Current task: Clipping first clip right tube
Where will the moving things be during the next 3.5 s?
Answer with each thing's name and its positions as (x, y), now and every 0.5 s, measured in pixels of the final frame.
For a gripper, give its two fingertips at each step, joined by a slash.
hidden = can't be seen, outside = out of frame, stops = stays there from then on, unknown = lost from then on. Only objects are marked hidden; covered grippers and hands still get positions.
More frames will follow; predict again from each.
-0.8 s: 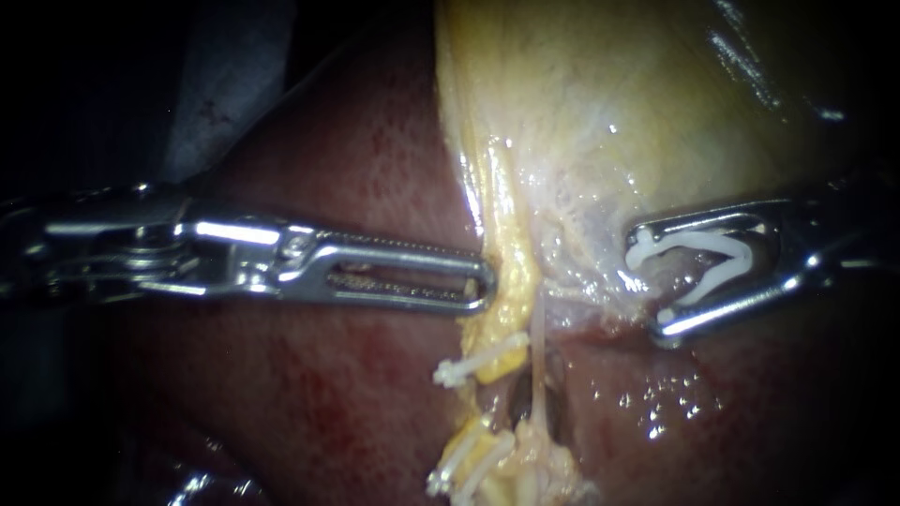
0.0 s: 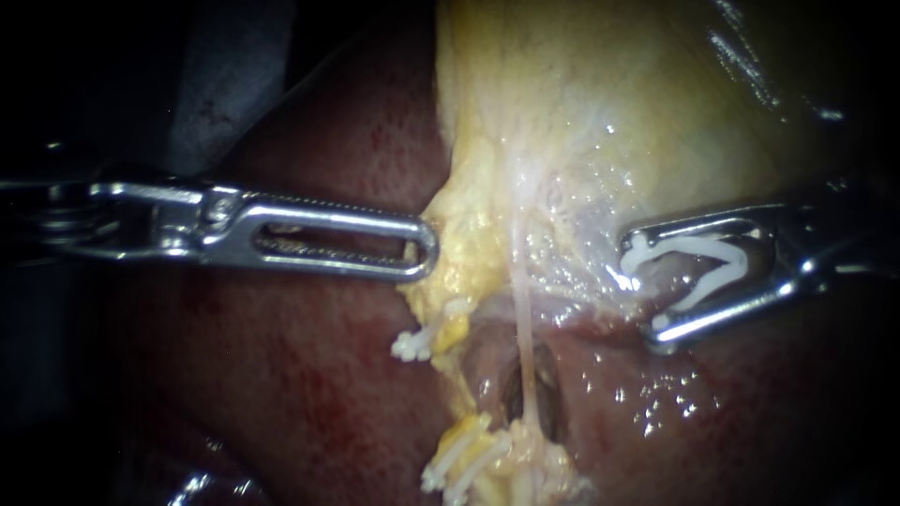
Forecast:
white surgical clip: (688, 277) (650, 313) (611, 348) (574, 377) (548, 377) (544, 383) stops
right gripper: (624, 239)/(650, 342) (590, 277)/(612, 372) (555, 315)/(573, 403) (520, 347)/(535, 427) (498, 343)/(509, 427) (496, 351)/(505, 427) (491, 368)/(498, 422) (485, 388)/(489, 415)

